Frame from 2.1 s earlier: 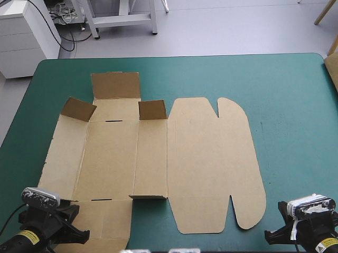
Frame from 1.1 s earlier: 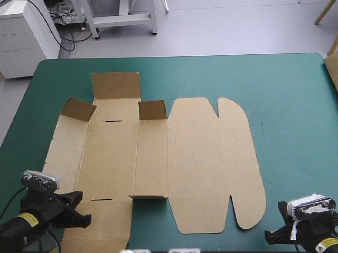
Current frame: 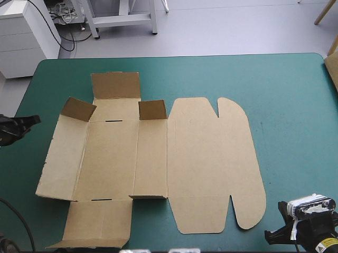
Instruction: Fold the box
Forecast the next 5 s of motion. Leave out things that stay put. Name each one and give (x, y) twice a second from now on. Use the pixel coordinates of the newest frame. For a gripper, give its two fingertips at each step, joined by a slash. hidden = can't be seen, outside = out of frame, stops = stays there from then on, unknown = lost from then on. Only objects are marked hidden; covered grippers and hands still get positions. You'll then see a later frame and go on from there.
left gripper: (16, 122)/(25, 130) (0, 140)/(9, 147) (31, 143)/(24, 147) (43, 144)/(33, 150) (61, 152)/(50, 158) (67, 158)/(58, 160) (68, 171)/(65, 165) (69, 171)/(66, 166) (63, 148)/(56, 150) (47, 142)/(39, 146) (44, 154)/(36, 159)

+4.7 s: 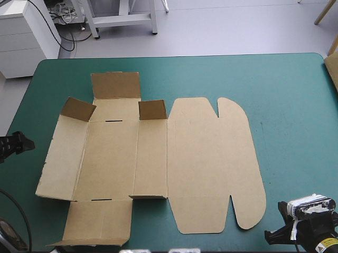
brown cardboard box: (153, 160) (153, 160) (153, 160) (153, 160) (153, 160) (153, 160) (153, 160) (153, 160) (153, 160) (157, 161) (166, 163)
left gripper: (35, 145)/(26, 149) (52, 163)/(46, 168) (56, 164)/(50, 168) (59, 165)/(54, 168) (56, 165)/(54, 168) (55, 167)/(53, 169) (58, 169)/(55, 173) (63, 172)/(58, 177) (69, 173)/(64, 176) (78, 164)/(76, 166) (95, 143)/(93, 144)

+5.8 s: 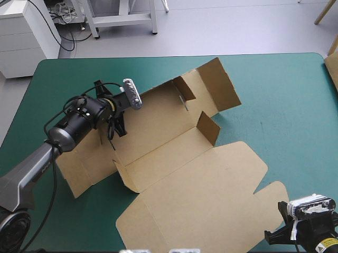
brown cardboard box: (181, 166) (195, 168) (209, 170) (217, 170) (224, 170) (224, 170) (224, 170) (224, 170) (222, 171) (220, 171) (218, 171)
left gripper: (123, 109)/(120, 107) (148, 106)/(146, 104) (172, 103)/(171, 101) (185, 106)/(184, 104) (196, 109)/(196, 106) (196, 110)/(196, 107) (196, 110)/(196, 107) (196, 110)/(196, 107) (194, 109)/(194, 106) (191, 108)/(191, 105) (190, 108)/(190, 105)
right gripper: (279, 203)/(283, 202) (279, 203)/(283, 202) (279, 203)/(283, 202) (279, 203)/(283, 202) (279, 203)/(283, 202) (279, 203)/(283, 202) (271, 205)/(291, 200) (264, 205)/(296, 198) (266, 153)/(297, 148) (268, 101)/(298, 98) (271, 86)/(298, 88)

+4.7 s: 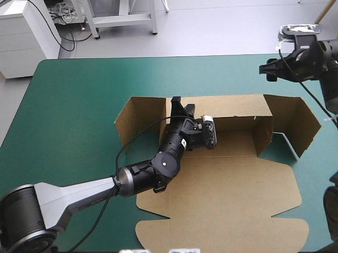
brown cardboard box: (219, 171) (218, 171) (215, 172) (211, 172) (207, 172) (205, 172) stops
right gripper: (269, 80)/(299, 78) (272, 91)/(298, 95) (273, 107)/(296, 113) (272, 121)/(294, 128) (269, 124)/(292, 130) (267, 129)/(289, 135) (267, 136)/(285, 140) (260, 146)/(276, 151) (252, 147)/(267, 155) (250, 140)/(264, 149) (247, 138)/(259, 143)

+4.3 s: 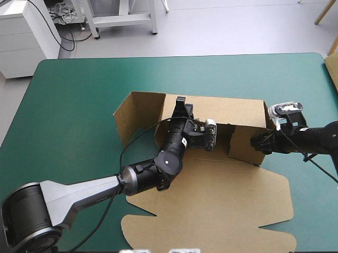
brown cardboard box: (204, 172) (203, 172) (203, 172) (203, 171) (203, 171) (203, 171) (201, 169) (198, 165) (198, 161) stops
left gripper: (190, 108)/(190, 105) (189, 109)/(189, 106) (188, 110)/(188, 108) (187, 112)/(187, 109) (161, 93)/(167, 109) (122, 77)/(140, 105) (63, 87)/(96, 101) (57, 103)/(79, 112) (55, 108)/(75, 116) (34, 112)/(48, 122) (34, 112)/(48, 122)
right gripper: (251, 141)/(266, 152) (248, 139)/(261, 146) (245, 137)/(257, 140) (242, 134)/(253, 134) (241, 130)/(250, 130) (241, 126)/(248, 126) (238, 115)/(244, 115) (232, 101)/(238, 101) (231, 101)/(241, 100) (231, 96)/(245, 96) (228, 107)/(242, 105)

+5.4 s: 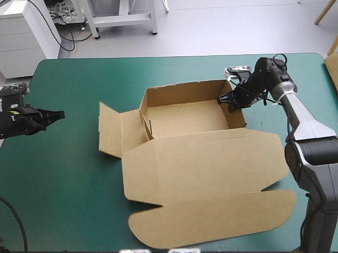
brown cardboard box: (200, 162) (206, 143) (208, 118) (190, 131) (180, 147) (175, 156) (169, 164) (164, 169) (160, 171) (159, 171) (161, 170)
left gripper: (34, 112)/(48, 122) (60, 110)/(63, 123) (82, 105)/(84, 109) (99, 96)/(100, 101) (107, 95)/(107, 100) (120, 101)/(121, 106) (123, 118)/(122, 123) (117, 130)/(115, 133) (107, 136)/(103, 138) (106, 134)/(101, 135) (113, 127)/(108, 127)
right gripper: (230, 111)/(237, 109) (250, 90)/(256, 90) (274, 73)/(280, 73) (246, 83)/(252, 83) (221, 94)/(227, 94) (208, 100)/(214, 100) (197, 108)/(203, 107) (191, 113)/(197, 112) (189, 115)/(195, 115) (192, 117)/(198, 116) (200, 116)/(206, 115)

